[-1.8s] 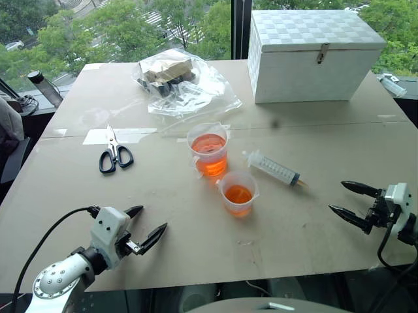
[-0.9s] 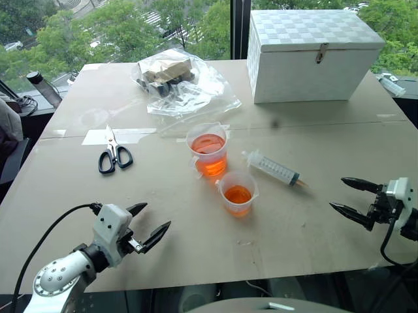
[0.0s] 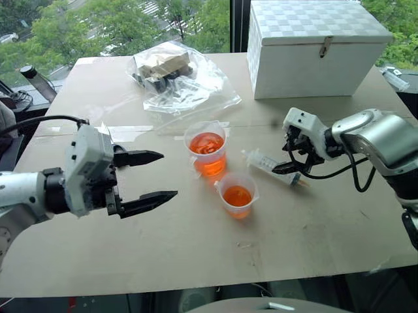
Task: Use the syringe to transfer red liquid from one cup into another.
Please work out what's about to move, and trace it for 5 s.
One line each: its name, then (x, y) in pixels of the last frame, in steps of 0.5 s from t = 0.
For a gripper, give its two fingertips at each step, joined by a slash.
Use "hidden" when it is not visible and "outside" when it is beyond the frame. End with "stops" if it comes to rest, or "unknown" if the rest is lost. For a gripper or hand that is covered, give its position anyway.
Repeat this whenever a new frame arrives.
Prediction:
large clear plastic syringe: (274, 169) (274, 169) (271, 168) (269, 168) (265, 129) (217, 75) (185, 78) (186, 98) (187, 104) (190, 107) (193, 107)
left gripper: (164, 156)/(178, 192) (165, 156)/(184, 190) (166, 154)/(187, 187) (168, 151)/(190, 184) (154, 117)/(180, 147) (115, 41)/(144, 65) (104, 14)/(132, 37) (130, 35)/(152, 57) (164, 52)/(174, 64) (183, 61)/(187, 67) (189, 63)/(191, 68)
right gripper: (282, 149)/(272, 171) (267, 154)/(254, 170) (262, 156)/(249, 171) (263, 158)/(252, 170) (258, 117)/(249, 131) (214, 56)/(197, 73) (185, 57)/(166, 75) (188, 81)/(170, 98) (188, 88)/(171, 105) (191, 91)/(174, 107) (194, 92)/(177, 107)

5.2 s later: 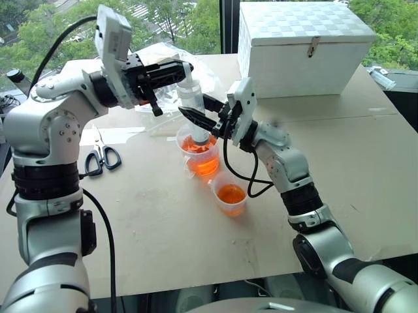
large clear plastic syringe: (194, 108) (195, 107) (192, 103) (184, 93) (186, 80) (189, 64) (190, 78) (194, 78) (236, 68) (251, 123) (241, 134)
left gripper: (190, 64)/(193, 68) (189, 60)/(192, 64) (180, 47)/(189, 57) (159, 20)/(181, 42) (149, 24)/(172, 48) (143, 31)/(165, 52) (137, 30)/(159, 51) (135, 38)/(157, 57) (159, 50)/(176, 72) (231, 59)/(240, 89) (237, 65)/(235, 98)
right gripper: (195, 93)/(178, 108) (196, 95)/(180, 109) (194, 93)/(177, 108) (186, 85)/(168, 100) (188, 68)/(170, 84) (193, 55)/(172, 65) (193, 69)/(173, 80) (197, 69)/(177, 79) (240, 57)/(220, 63) (255, 116)/(236, 133) (243, 130)/(224, 151)

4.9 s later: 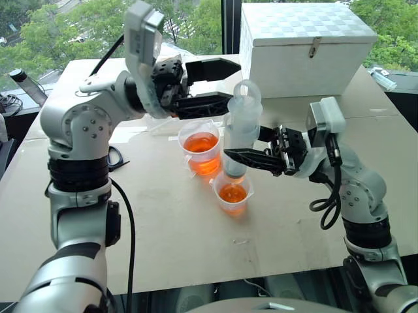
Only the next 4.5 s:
large clear plastic syringe: (241, 133) (240, 137) (239, 139) (239, 143) (238, 147) (244, 142) (249, 137) (269, 128) (304, 163) (301, 175)
left gripper: (241, 67)/(238, 98) (223, 60)/(225, 95) (231, 74)/(223, 112) (235, 89)/(235, 114) (238, 103)/(244, 117) (232, 92)/(235, 112) (226, 80)/(227, 108) (202, 79)/(206, 110) (154, 148)/(171, 171) (136, 175)/(159, 195)
right gripper: (244, 129)/(223, 151) (242, 131)/(224, 151) (241, 133)/(224, 153) (240, 136)/(224, 155) (240, 139)/(224, 158) (246, 133)/(229, 150) (252, 126)/(235, 142) (271, 117)/(254, 129) (300, 149)/(289, 161) (301, 156)/(285, 171)

